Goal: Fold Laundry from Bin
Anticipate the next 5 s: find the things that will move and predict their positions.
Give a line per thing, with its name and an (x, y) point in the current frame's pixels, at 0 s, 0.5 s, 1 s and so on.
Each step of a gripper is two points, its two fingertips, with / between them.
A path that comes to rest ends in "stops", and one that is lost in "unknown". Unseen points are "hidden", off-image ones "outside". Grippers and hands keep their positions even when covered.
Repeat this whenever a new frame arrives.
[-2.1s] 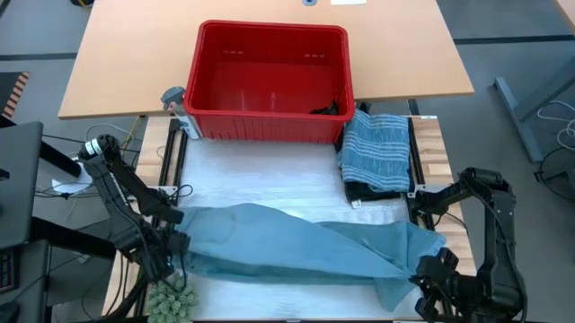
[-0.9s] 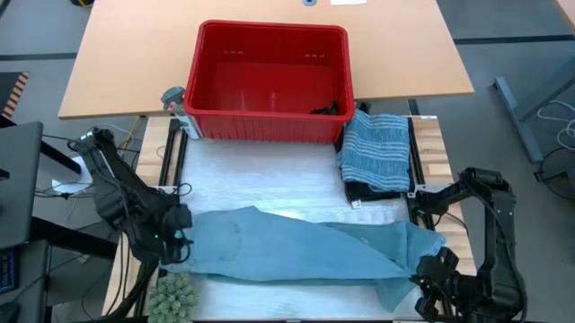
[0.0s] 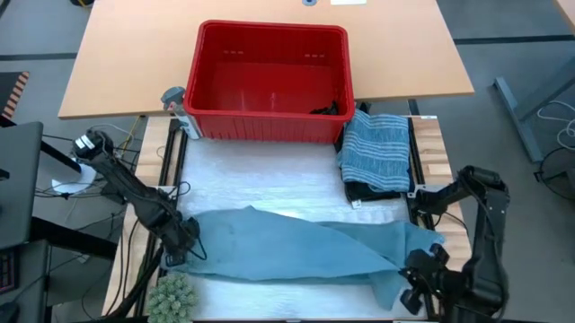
robot's left gripper: (176, 247)/(176, 247) (176, 240)/(176, 240) (198, 237)/(198, 237) (249, 217)/(249, 217) (268, 232)/(268, 232) (265, 231)/(265, 231) (266, 229)/(266, 229) (266, 228)/(266, 228) (266, 228)/(266, 228) (265, 227)/(265, 227) (261, 225)/(261, 225)
robot's right gripper: (401, 271)/(401, 270) (381, 262)/(381, 262) (379, 271)/(381, 264) (387, 270)/(395, 256) (360, 231)/(367, 220) (355, 249)/(360, 239) (352, 254)/(355, 247) (349, 242)/(349, 241) (344, 241)/(344, 240) (348, 254)/(350, 242) (388, 267)/(397, 255)

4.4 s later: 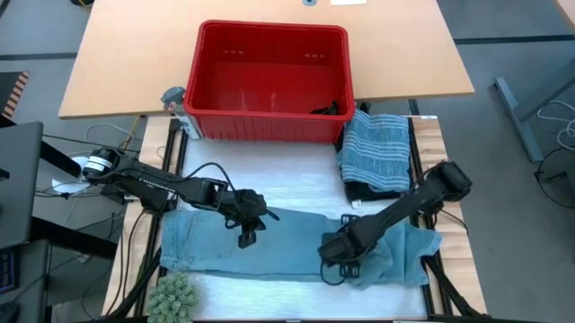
robot's right gripper: (345, 255)/(346, 246) (384, 258)/(393, 246) (399, 274)/(409, 263) (385, 261)/(394, 251) (358, 248)/(366, 237) (374, 236)/(379, 224) (379, 239)/(380, 226) (369, 245)/(368, 232) (377, 248)/(377, 247) (373, 202)/(373, 202) (333, 179)/(332, 179)

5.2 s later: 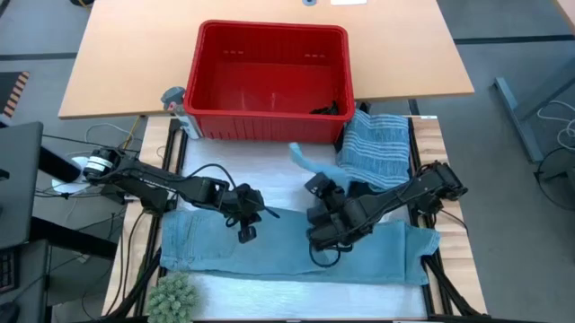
robot's left gripper: (261, 219)/(261, 219) (222, 211)/(222, 211) (227, 205)/(227, 205) (231, 202)/(231, 202) (233, 207)/(233, 207) (243, 215)/(243, 215) (253, 214)/(253, 214) (270, 219)/(270, 219) (282, 238)/(282, 238) (278, 234)/(278, 234) (282, 213)/(282, 213)
robot's right gripper: (319, 177)/(319, 176) (299, 245)/(298, 244) (309, 253)/(309, 242) (321, 271)/(321, 254) (335, 255)/(339, 239) (336, 244)/(341, 231) (335, 244)/(338, 231) (335, 242)/(335, 241) (336, 229)/(337, 228) (338, 216)/(338, 215) (335, 216)/(335, 215)

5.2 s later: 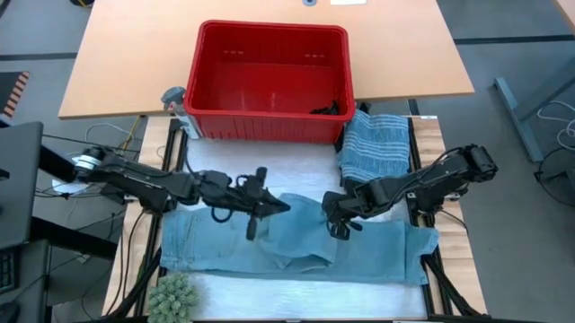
robot's left gripper: (290, 206)/(290, 206) (317, 242)/(317, 242) (321, 234)/(321, 234) (318, 252)/(318, 252) (318, 254)/(318, 254) (309, 254)/(309, 254) (308, 251)/(308, 251) stops
robot's right gripper: (330, 213)/(330, 212) (328, 212)/(328, 211) (327, 214)/(328, 214) (325, 211)/(326, 211) (323, 207)/(323, 206) (336, 217)/(337, 202) (340, 222)/(343, 209) (340, 225)/(343, 212) (336, 221)/(340, 208) (330, 217)/(331, 212) (328, 207)/(328, 206)

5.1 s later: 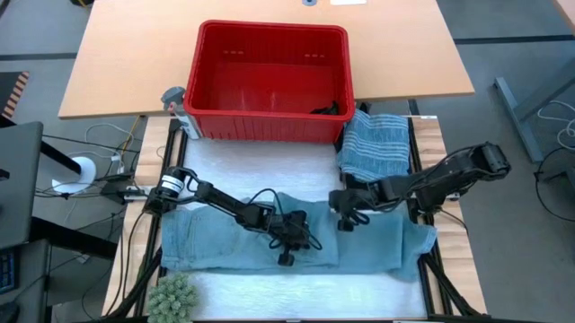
robot's left gripper: (307, 248)/(307, 248) (306, 248)/(306, 248) (314, 237)/(314, 237) (259, 203)/(259, 203) (226, 226)/(225, 230) (263, 240)/(261, 251) (266, 237)/(265, 247) (275, 243)/(275, 244) (291, 234)/(291, 234) (292, 234)/(292, 234) (289, 238)/(289, 240)
robot's right gripper: (327, 203)/(327, 202) (336, 198)/(337, 192) (331, 215)/(333, 202) (304, 231)/(306, 218) (285, 249)/(286, 234) (321, 268)/(322, 254) (328, 270)/(329, 257) (321, 267)/(324, 254) (300, 257)/(305, 244) (296, 241)/(301, 230) (305, 233)/(305, 233)

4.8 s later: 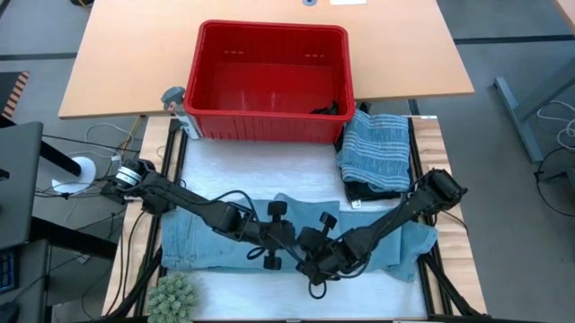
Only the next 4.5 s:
robot's left gripper: (296, 237)/(296, 237) (283, 230)/(283, 236) (290, 206)/(293, 211) (292, 216)/(294, 225) (292, 201)/(296, 214) (301, 206)/(302, 218) (310, 220)/(308, 232) (309, 222)/(308, 230) (303, 240)/(303, 241) (283, 226)/(283, 226)
robot's right gripper: (299, 236)/(299, 235) (312, 224)/(312, 223) (321, 214)/(321, 213) (330, 223)/(330, 222) (330, 223)/(330, 222) (332, 221)/(333, 221) (333, 219)/(333, 219) (333, 219)/(333, 218) (335, 217)/(335, 217) (341, 231)/(341, 230)

